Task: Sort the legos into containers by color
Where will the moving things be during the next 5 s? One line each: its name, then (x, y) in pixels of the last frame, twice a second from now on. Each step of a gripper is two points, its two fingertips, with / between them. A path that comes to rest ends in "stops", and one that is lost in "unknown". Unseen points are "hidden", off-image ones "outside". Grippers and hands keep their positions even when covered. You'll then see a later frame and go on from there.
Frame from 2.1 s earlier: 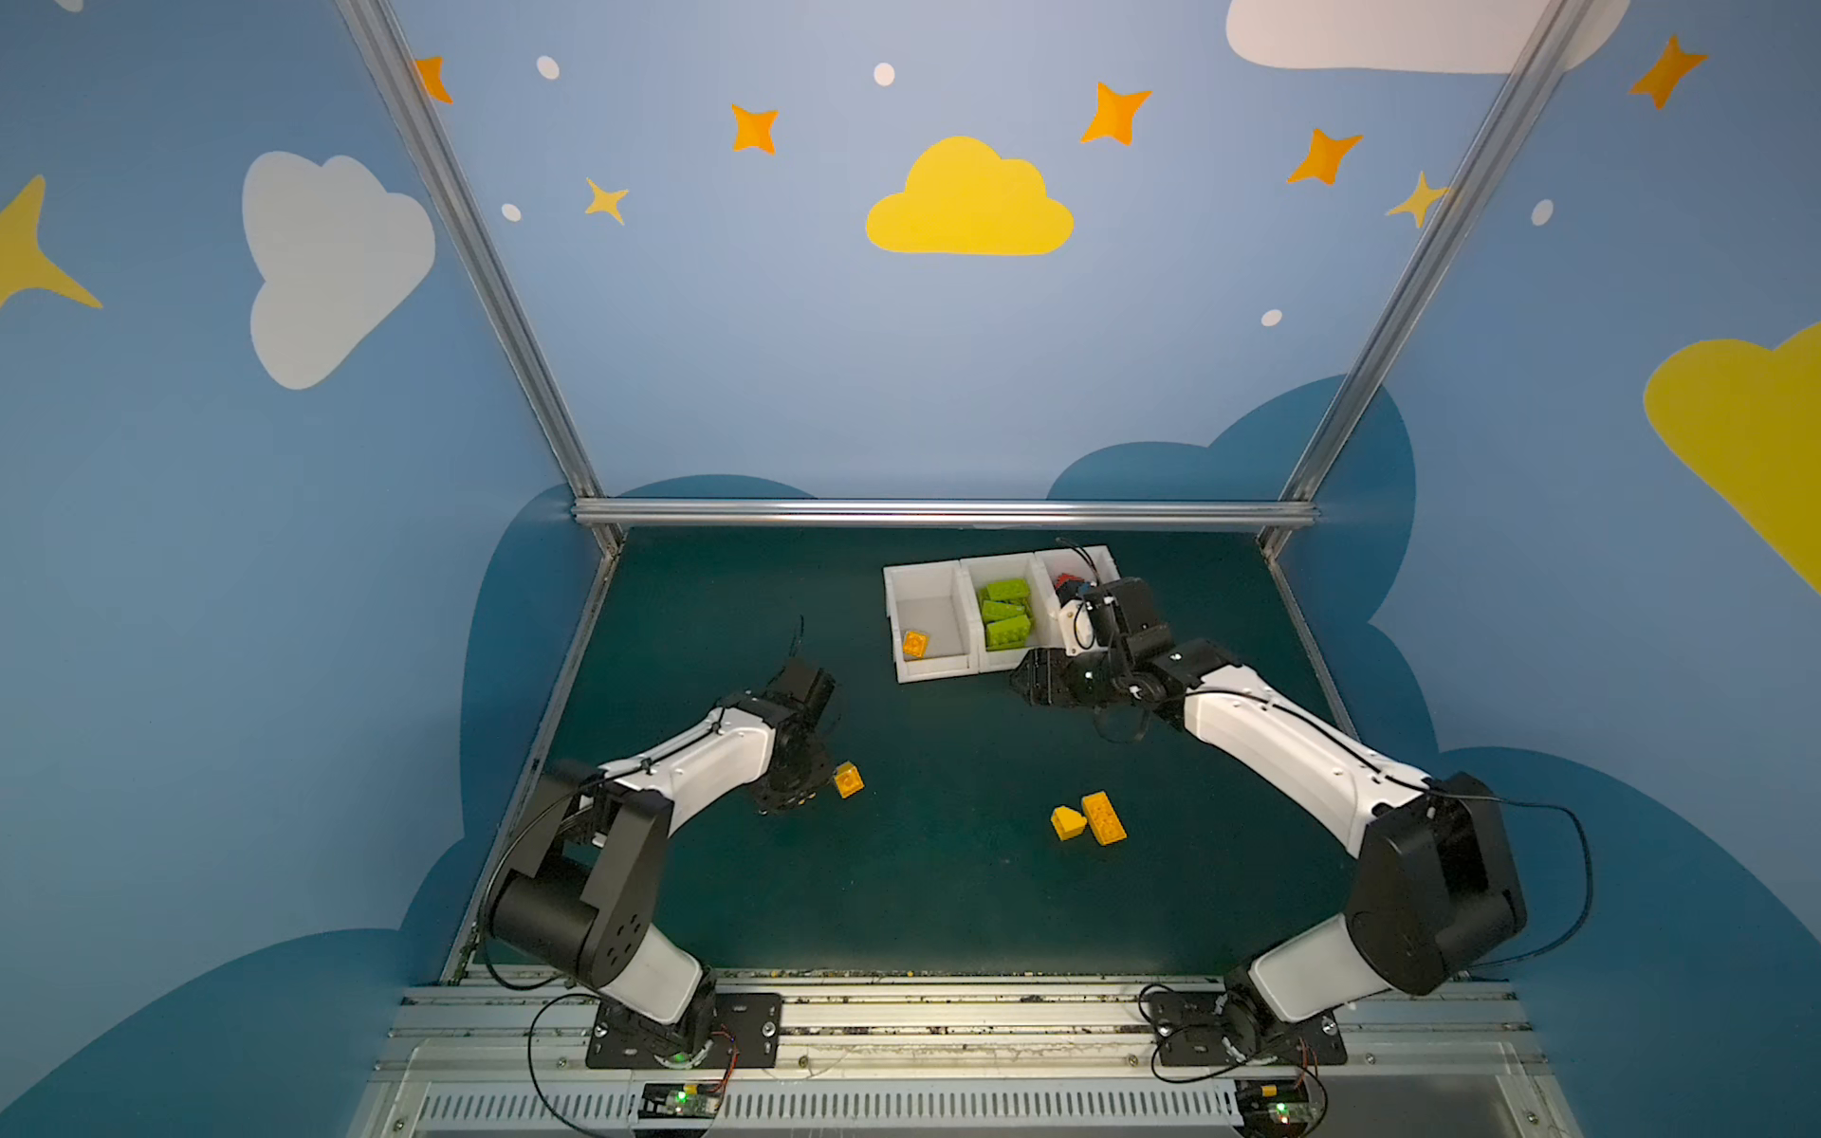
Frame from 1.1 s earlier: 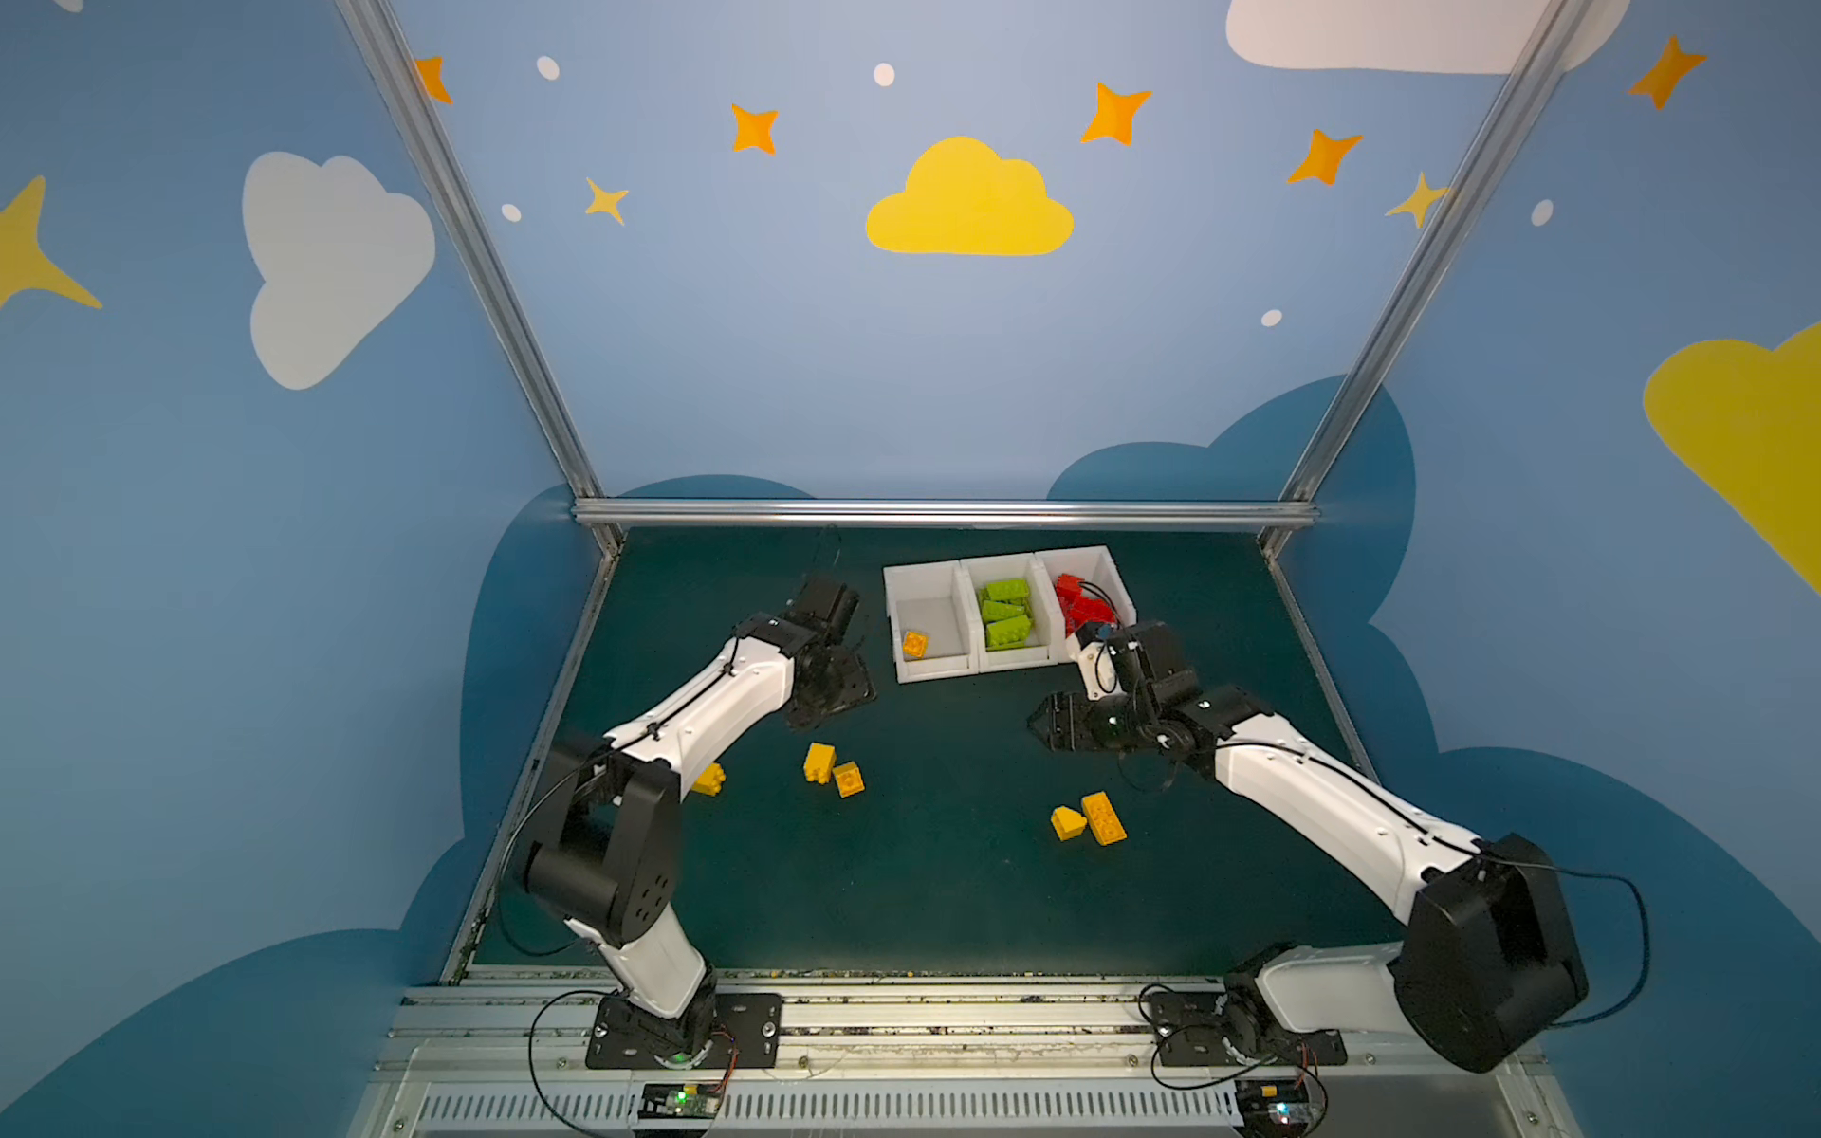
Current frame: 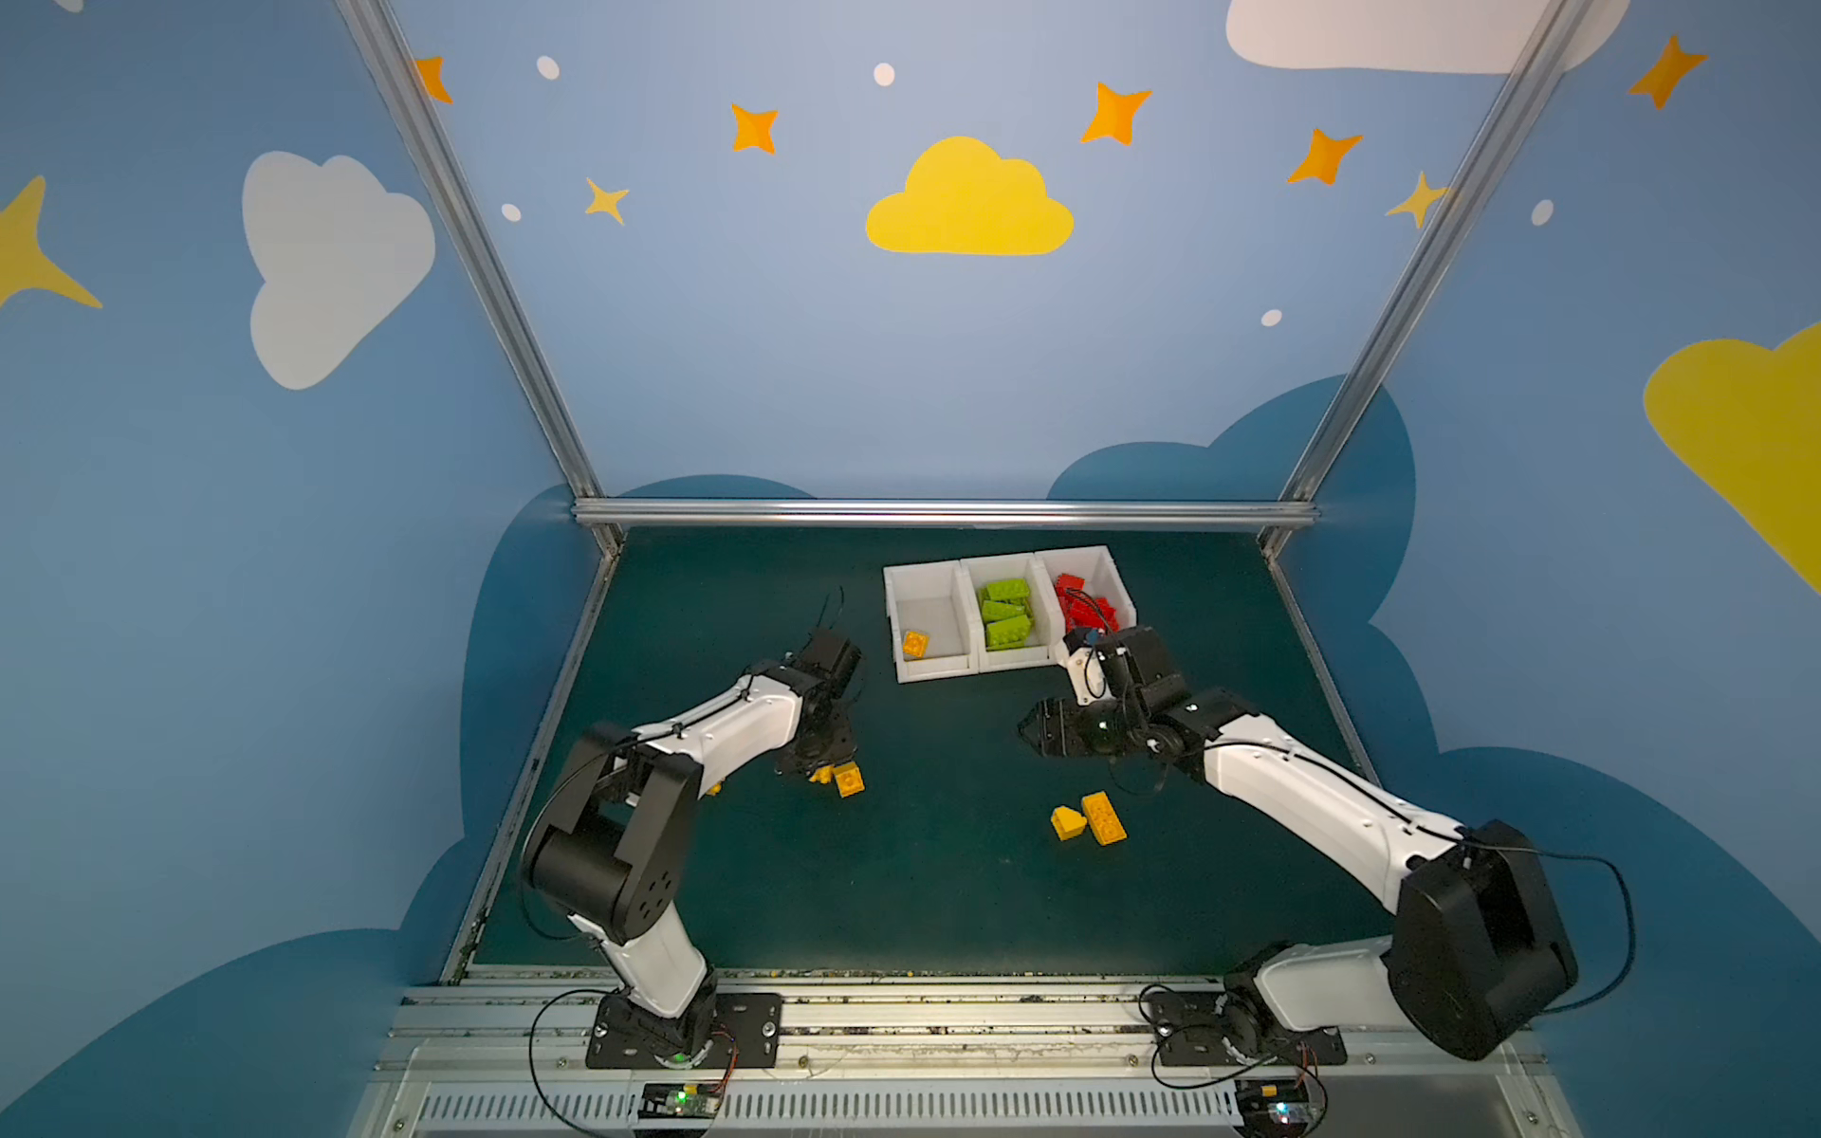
yellow lego brick: (822, 765) (831, 762) (874, 656) (918, 608) (916, 606) hidden (908, 609) stops
rounded yellow lego brick: (1067, 822) (1067, 822) (1067, 822) (1067, 822) (1067, 822) hidden hidden (1007, 740) hidden (947, 643) (945, 646)
left gripper: (805, 774)/(845, 762) (817, 768)/(848, 762) (859, 661)/(891, 653) (903, 616)/(938, 604) (895, 622)/(946, 607) (880, 677)/(931, 657) (841, 746)/(892, 726) (817, 804)/(864, 777) (796, 843)/(841, 813) (794, 851)/(839, 822) (817, 817)/(865, 788)
right gripper: (1019, 728)/(1044, 754) (1019, 731)/(1044, 757) (1024, 737)/(1050, 762) (1039, 766)/(1069, 790) (1041, 807)/(1080, 825) (1042, 824)/(1083, 834) (1043, 819)/(1080, 821) (1008, 759)/(1036, 767) (953, 651)/(976, 665) (933, 617)/(965, 634) (945, 615)/(967, 637)

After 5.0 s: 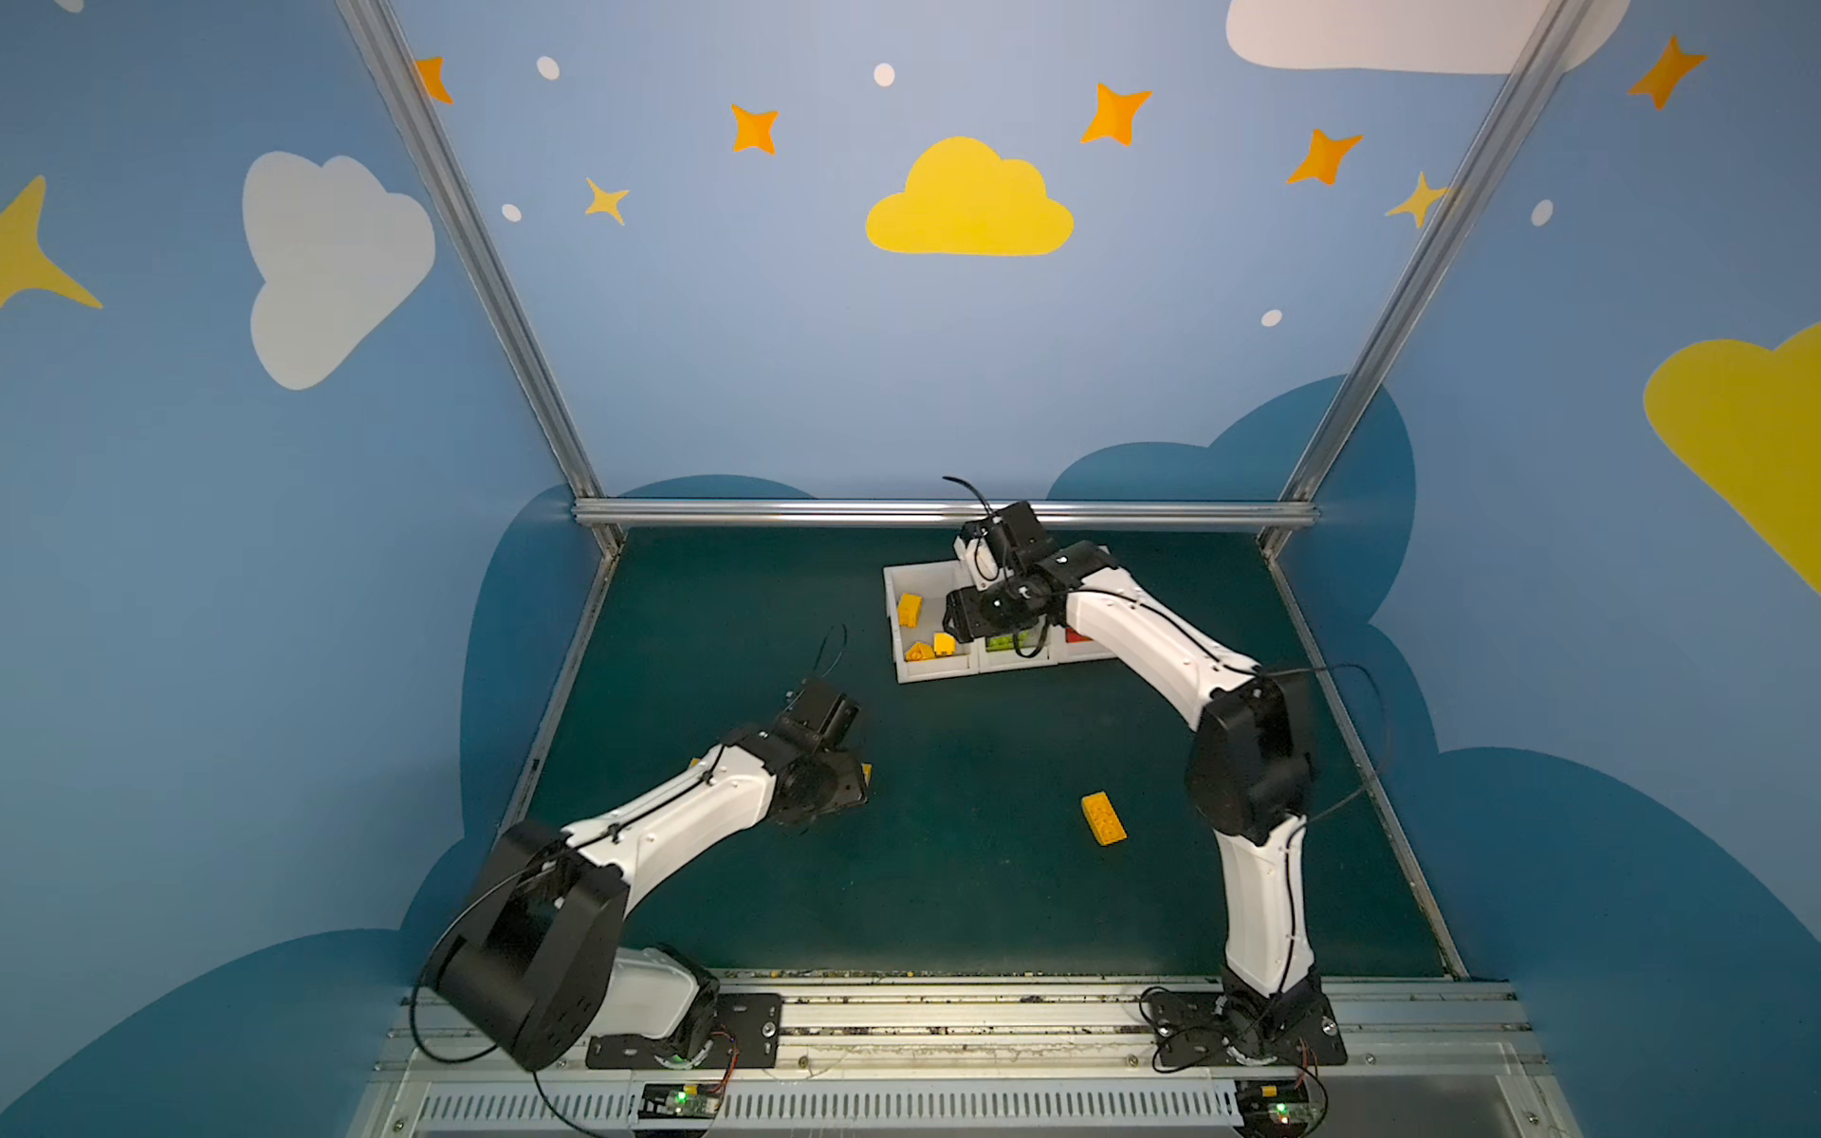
square yellow lego brick: (856, 777) (856, 777) (864, 762) (901, 691) (923, 630) stops
long yellow lego brick: (1104, 819) (1104, 819) (1104, 819) (1104, 819) (1104, 819) hidden (1104, 819) (1074, 793) (998, 692) (943, 618) (947, 620)
left gripper: (817, 817)/(865, 788) (825, 788)/(879, 780) (845, 765)/(882, 761) (884, 693)/(920, 687) (906, 630)/(941, 622) (901, 617)/(947, 611) (872, 656)/(920, 639) (816, 705)/(857, 678) (770, 775)/(802, 740) (746, 809)/(775, 769) (734, 810)/(764, 770)
right gripper: (945, 615)/(967, 637) (1004, 694)/(1033, 723) (1044, 762)/(1077, 796) (1058, 790)/(1097, 819) (1070, 814)/(1117, 831) (1080, 828)/(1126, 834) (1086, 826)/(1127, 824) (1058, 798)/(1094, 797) (983, 693)/(1016, 697) (932, 611)/(958, 624) (929, 599)/(958, 617)

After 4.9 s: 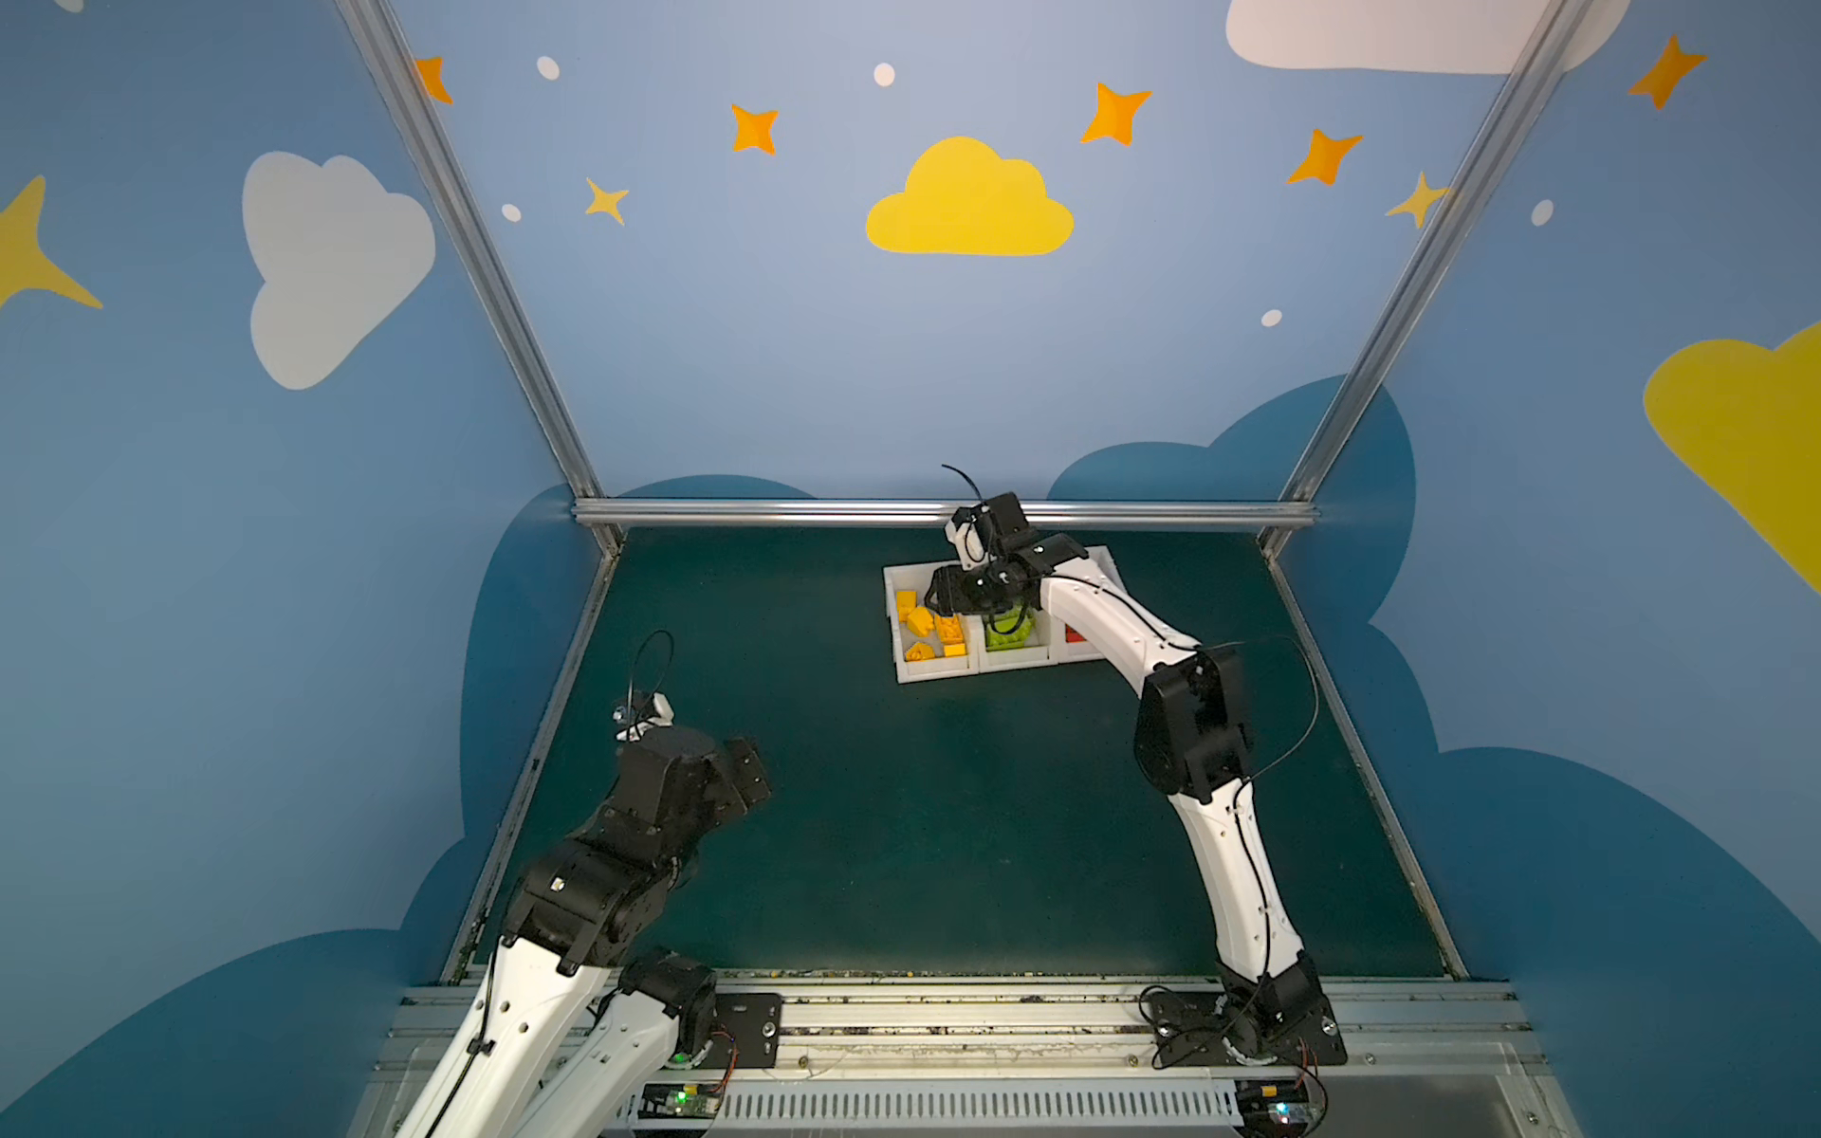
stepped yellow lego brick: hidden hidden hidden (703, 777) (715, 762) (776, 661) (890, 608) (917, 605) stops
left gripper: (737, 814)/(765, 774) (720, 794)/(757, 757) (703, 794)/(741, 757) (686, 794)/(725, 757) (698, 777)/(728, 747) (761, 673)/(790, 644) (873, 617)/(901, 592) (898, 603)/(936, 578) (894, 592)/(937, 569) (780, 688)/(819, 662) (711, 743)/(750, 714)
right gripper: (925, 597)/(956, 615) (945, 603)/(967, 629) (975, 684)/(1000, 713) (1004, 765)/(1033, 797) (1004, 768)/(1033, 799) (1007, 773)/(1038, 802) (1022, 777)/(1050, 809) (1040, 779)/(1066, 814) (1077, 738)/(1097, 778) (1147, 714)/(1156, 749) (1177, 710)/(1182, 743)

